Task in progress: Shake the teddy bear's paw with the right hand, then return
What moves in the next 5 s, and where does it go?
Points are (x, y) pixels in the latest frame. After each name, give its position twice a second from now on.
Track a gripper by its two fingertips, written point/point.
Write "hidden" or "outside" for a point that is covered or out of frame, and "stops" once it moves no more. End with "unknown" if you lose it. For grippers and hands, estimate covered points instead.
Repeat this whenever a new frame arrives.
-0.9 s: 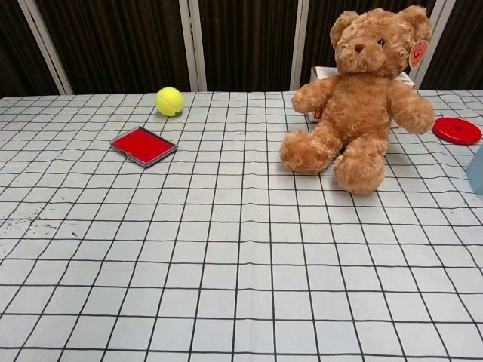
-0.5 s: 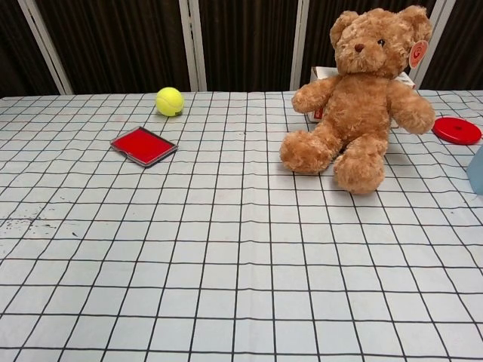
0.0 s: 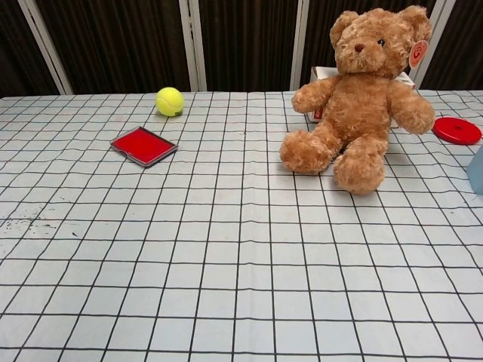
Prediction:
brown teddy bear: (360, 103) (360, 103) (360, 103) (360, 103) (360, 103) (358, 103) (356, 102) (355, 103) (349, 96) (362, 102) (363, 103)
black gripper with orange tips: outside outside (475, 142)/(475, 113) (421, 121)/(419, 99) (405, 112)/(406, 95) (399, 118)/(404, 104) (398, 112)/(402, 104) (391, 120)/(395, 110) (392, 97)/(397, 87) (404, 109)/(407, 99) (407, 111)/(409, 100)

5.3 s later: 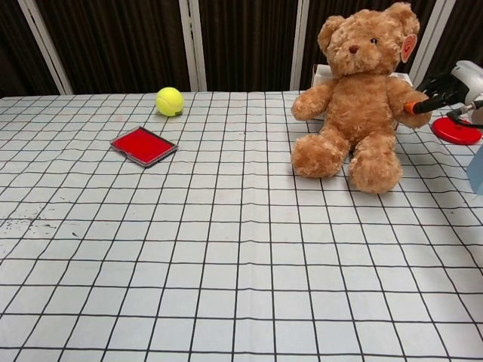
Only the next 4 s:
black gripper with orange tips: (405, 108)/(407, 97) (400, 100)/(403, 90) (401, 99)/(404, 89) (404, 102)/(407, 92) (408, 113)/(411, 102) (406, 114)/(412, 100) (416, 111)/(429, 89) (465, 110)/(481, 87) outside

